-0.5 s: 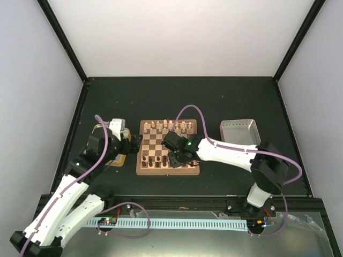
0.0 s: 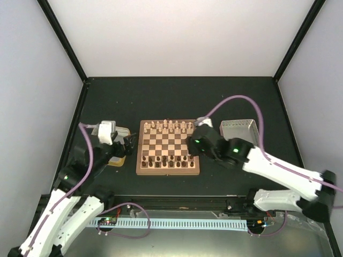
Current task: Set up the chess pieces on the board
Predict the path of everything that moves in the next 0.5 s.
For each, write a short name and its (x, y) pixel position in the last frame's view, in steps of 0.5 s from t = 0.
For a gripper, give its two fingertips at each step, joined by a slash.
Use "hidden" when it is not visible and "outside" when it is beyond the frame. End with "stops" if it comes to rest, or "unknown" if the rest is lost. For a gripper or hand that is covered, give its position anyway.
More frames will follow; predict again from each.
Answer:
left gripper: (121, 134)/(136, 133) (81, 136)/(103, 139)
right gripper: (186, 140)/(193, 137) (239, 131)/(259, 138)

